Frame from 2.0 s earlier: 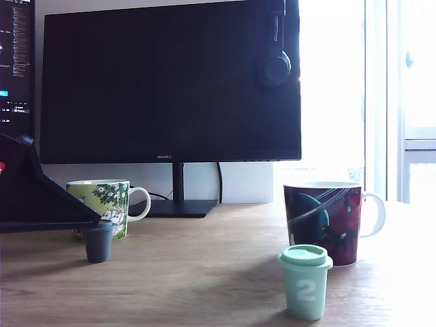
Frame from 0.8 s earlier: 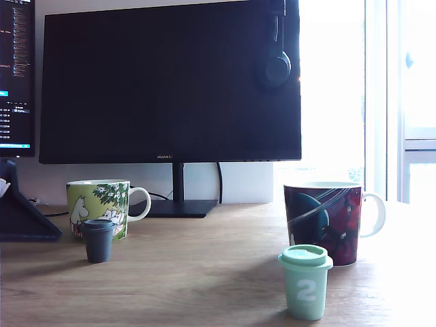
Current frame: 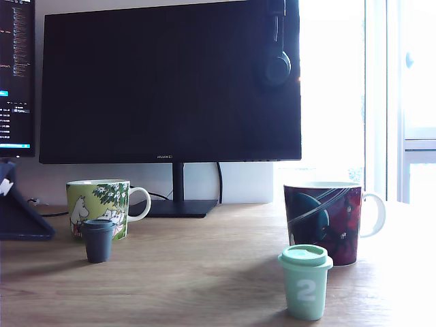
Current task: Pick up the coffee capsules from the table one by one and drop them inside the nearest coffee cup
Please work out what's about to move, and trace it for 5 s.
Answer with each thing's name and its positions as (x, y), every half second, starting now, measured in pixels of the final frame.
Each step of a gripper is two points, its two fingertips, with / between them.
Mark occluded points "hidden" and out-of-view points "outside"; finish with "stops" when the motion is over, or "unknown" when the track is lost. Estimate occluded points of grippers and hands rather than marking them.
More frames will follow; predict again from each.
dark blue coffee capsule: (98, 241) (98, 241) (98, 241) (98, 241) (98, 241) (99, 241) (102, 241) (103, 229) (102, 190) (94, 137) (100, 128)
gripper: (37, 235)/(49, 235) (39, 235)/(76, 235) (50, 239)/(99, 240) (65, 245)/(113, 244) (81, 251)/(127, 249) (91, 250)/(116, 250) (98, 250)/(112, 250) (99, 249)/(112, 249) (115, 174)/(128, 172) (90, 144)/(103, 142) (83, 134)/(96, 132)

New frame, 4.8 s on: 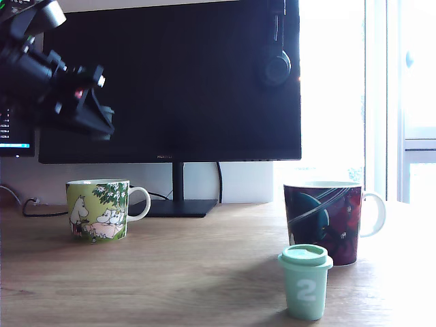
dark blue coffee capsule: (102, 123) (97, 138) (93, 152) (93, 160) (93, 166) hidden hidden hidden hidden hidden hidden
gripper: (95, 133)/(108, 131) (77, 146)/(90, 142) (85, 166)/(98, 163) (86, 172)/(99, 169) (87, 171)/(100, 168) (77, 173)/(112, 165) (97, 167)/(122, 157) (141, 123)/(144, 121) (149, 132)/(149, 132) (193, 170)/(193, 170) (187, 212)/(188, 212)

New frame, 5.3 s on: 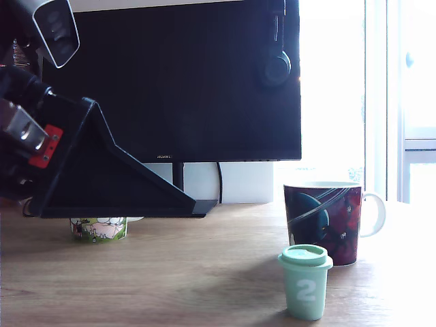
mint green coffee capsule: (305, 281) (305, 281) (305, 281) (305, 281) (305, 281) (305, 281) (301, 277) (309, 272) (334, 196) (318, 156) (305, 121)
gripper: (191, 207)/(191, 207) (186, 208)/(193, 207) (189, 233)/(214, 241) (214, 244)/(245, 257) (270, 251)/(315, 260) (289, 283)/(339, 297) (299, 292)/(322, 301) (307, 292)/(324, 298) (337, 209)/(354, 209) (318, 127)/(333, 122) (304, 138)/(318, 133)

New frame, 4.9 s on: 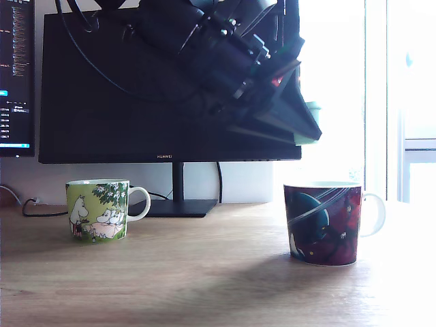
mint green coffee capsule: (306, 123) (308, 125) (315, 142) (318, 149) hidden hidden hidden hidden hidden hidden hidden
gripper: (304, 139)/(318, 134) (304, 135)/(319, 131) (312, 151)/(327, 147) (311, 167)/(325, 164) (311, 167)/(326, 163) (303, 165)/(344, 154) (311, 162)/(332, 156) (332, 153)/(332, 153) (325, 124)/(326, 124) (246, 104)/(247, 104) (205, 146)/(206, 146)

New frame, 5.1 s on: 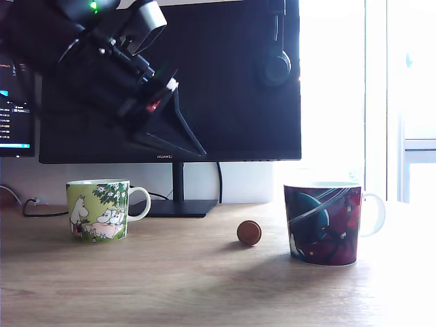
brown coffee capsule: (249, 233) (249, 233) (249, 233) (249, 233) (249, 233) (249, 233) (250, 233) (255, 233) (250, 234) (231, 236) (210, 237)
gripper: (202, 156)/(202, 156) (203, 152)/(203, 152) (222, 169)/(222, 169) (232, 178)/(232, 178) (247, 163)/(247, 163) (260, 198)/(260, 198) (250, 236)/(250, 236) (260, 230)/(260, 230) (264, 229)/(264, 229) (255, 239)/(255, 239) (249, 238)/(249, 238)

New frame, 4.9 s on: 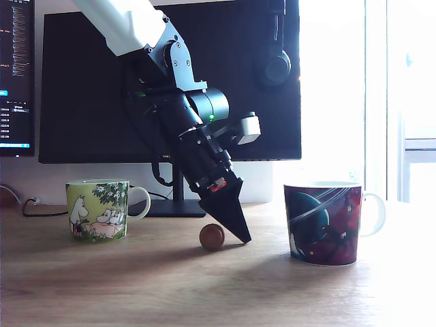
brown coffee capsule: (212, 237) (204, 237) (196, 235) (188, 234) (196, 236) (219, 241) (244, 242) (238, 242) (229, 243) (247, 248) (266, 254)
gripper: (247, 242)/(247, 242) (235, 238)/(235, 238) (210, 238)/(210, 238) (185, 239)/(185, 239) (200, 242)/(200, 242) (220, 229)/(220, 229) (238, 226)/(238, 226) (251, 223)/(251, 223) (233, 243)/(233, 243) (235, 247)/(235, 247) (261, 251)/(261, 251)

